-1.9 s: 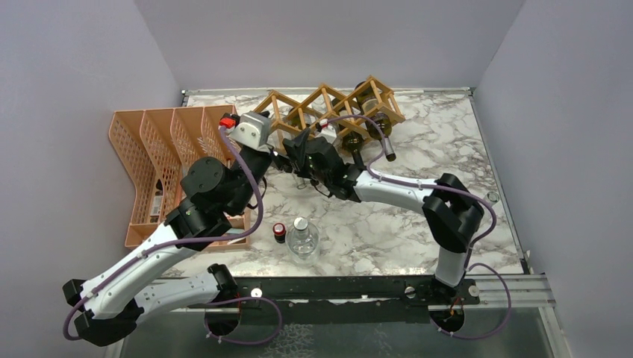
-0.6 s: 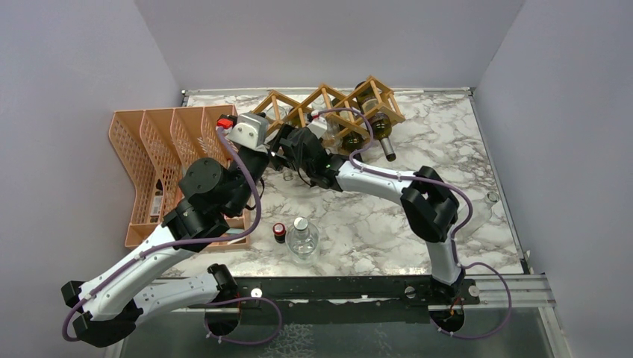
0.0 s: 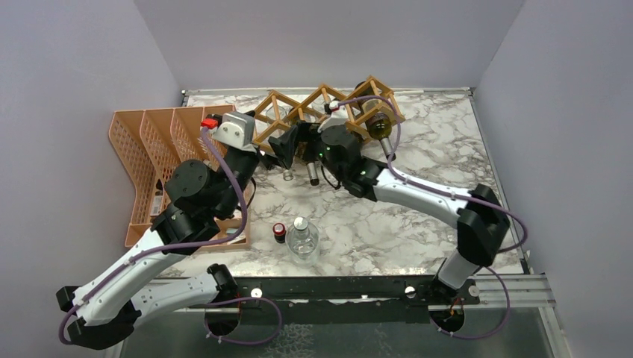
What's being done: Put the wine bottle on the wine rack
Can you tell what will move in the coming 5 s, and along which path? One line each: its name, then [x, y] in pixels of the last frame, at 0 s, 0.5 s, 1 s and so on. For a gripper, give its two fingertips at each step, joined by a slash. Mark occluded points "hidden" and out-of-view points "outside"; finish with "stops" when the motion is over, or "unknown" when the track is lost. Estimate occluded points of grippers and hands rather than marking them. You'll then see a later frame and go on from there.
wide clear glass bottle with silver cap: [303, 238] [303, 238] [302, 238] [304, 235] [313, 220] [325, 220] [330, 221] [327, 222] [318, 220] [313, 221] [307, 216]
robot's left gripper: [256, 111]/[295, 125] [244, 111]/[284, 120] [236, 113]/[276, 118] [238, 113]/[278, 118] [245, 113]/[285, 118] [271, 126]/[308, 133] [303, 177]/[330, 191] [303, 192]/[329, 204] [291, 191]/[318, 200] [289, 192]/[315, 200] [277, 175]/[306, 183]
robot's right gripper: [280, 139]/[307, 139] [295, 173]/[314, 152] [295, 229]/[300, 202] [296, 224]/[297, 214] [304, 202]/[310, 192] [331, 197]/[338, 191] [359, 212]/[366, 208] [352, 232]/[359, 227] [344, 251]/[350, 245] [334, 250]/[342, 241] [325, 246]/[334, 238]

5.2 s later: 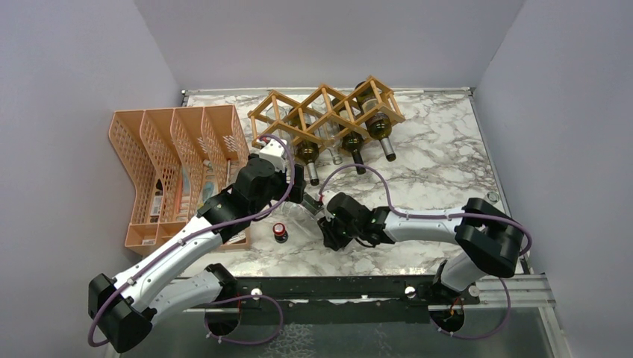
wide clear glass bottle with silver cap: [305, 215] [305, 215] [314, 212] [318, 165] [311, 121] [294, 98] [300, 101] stops
robot's left gripper: [276, 174]/[305, 182] [271, 172]/[301, 180] [262, 164]/[294, 172] [238, 147]/[273, 153] [223, 147]/[260, 151] [219, 155]/[255, 157] [220, 156]/[256, 158] [231, 156]/[266, 160] [232, 156]/[267, 160] [232, 156]/[267, 160] [240, 156]/[274, 162]
robot's right gripper: [325, 244]/[331, 238] [326, 244]/[332, 237] [337, 242]/[342, 235] [344, 222]/[351, 215] [315, 160]/[325, 156] [298, 134]/[308, 133] [299, 137]/[309, 136] [300, 138]/[310, 138] [296, 128]/[311, 129] [307, 122]/[327, 123] [380, 118]/[407, 121]

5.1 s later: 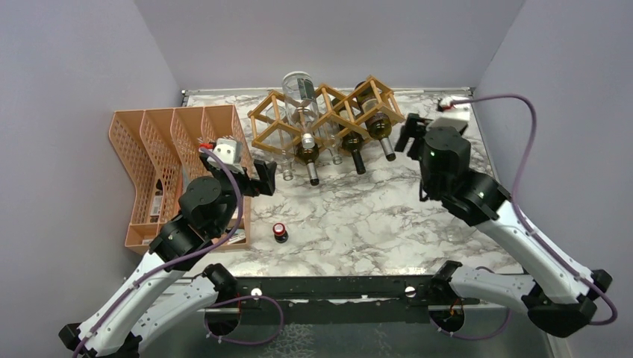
slim clear glass bottle: [472, 217] hidden hidden hidden hidden hidden hidden hidden hidden hidden [393, 203]
robot's left gripper: [241, 156]/[275, 162] [250, 155]/[284, 162] [253, 155]/[285, 163] [253, 155]/[286, 163] [254, 155]/[287, 163] [254, 155]/[287, 163] [256, 155]/[289, 164] [256, 155]/[289, 164] [279, 157]/[308, 171] [329, 174]/[349, 196] [363, 196]/[381, 220]
robot's right gripper: [404, 126]/[433, 131] [450, 146]/[482, 158] [466, 162]/[498, 178] [463, 164]/[494, 180] [476, 158]/[505, 174] [487, 163]/[512, 185] [487, 175]/[509, 199] [495, 185]/[501, 192] [470, 171]/[478, 176] [425, 160]/[433, 162] [404, 159]/[410, 161]

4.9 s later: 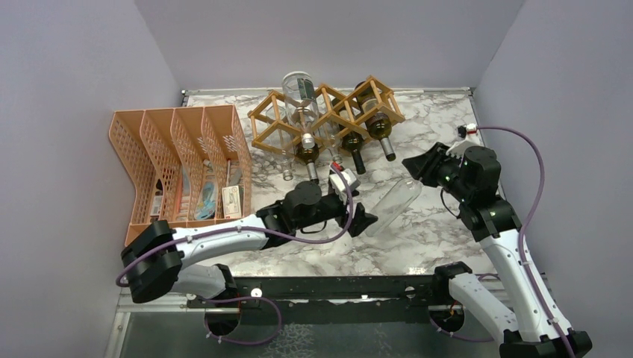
slim clear glass bottle: [394, 205] [392, 196] [392, 196] [392, 192] [394, 180] [394, 175] [396, 175] [396, 171] [398, 164] [399, 141] [388, 118]
robot's left gripper: [359, 192]/[377, 216] [370, 193]/[388, 216] [376, 192]/[390, 214] [378, 191]/[388, 208] [379, 169]/[382, 189] [397, 155]/[393, 171] [400, 163]/[392, 177] [400, 158]/[392, 174] [399, 147]/[391, 177] [360, 130]/[375, 165] [326, 136]/[355, 157]
robot's right gripper: [405, 160]/[411, 162] [400, 157]/[405, 159] [399, 158]/[404, 161] [399, 158]/[410, 163] [413, 160]/[435, 155] [405, 177]/[426, 164] [400, 191]/[418, 179] [398, 191]/[410, 182] [398, 187]/[411, 179] [403, 162]/[419, 158] [388, 134]/[402, 136]

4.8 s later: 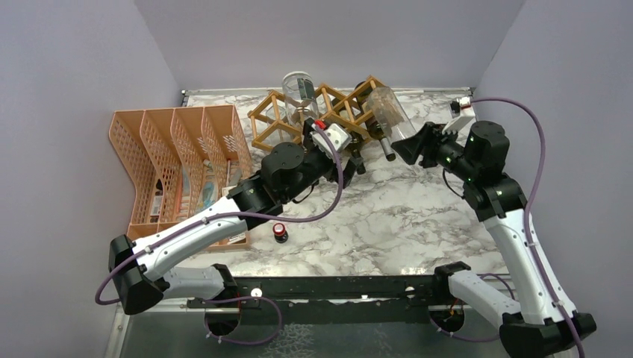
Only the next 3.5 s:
slim clear glass bottle: [395, 121] [375, 113] [360, 99] [353, 103] stops
robot's left gripper: [335, 133]/[362, 158] [305, 149]/[337, 163] [298, 186]/[327, 201] [299, 188]/[327, 203] [299, 187]/[326, 202] [298, 181]/[327, 196] [283, 160]/[315, 174] [242, 141]/[280, 151]
robot's right gripper: [394, 143]/[409, 142] [369, 124]/[382, 128] [353, 110]/[366, 116] [348, 110]/[361, 116] [348, 110]/[362, 116] [353, 106]/[373, 112] [383, 126]/[407, 131] [429, 147]/[455, 153]

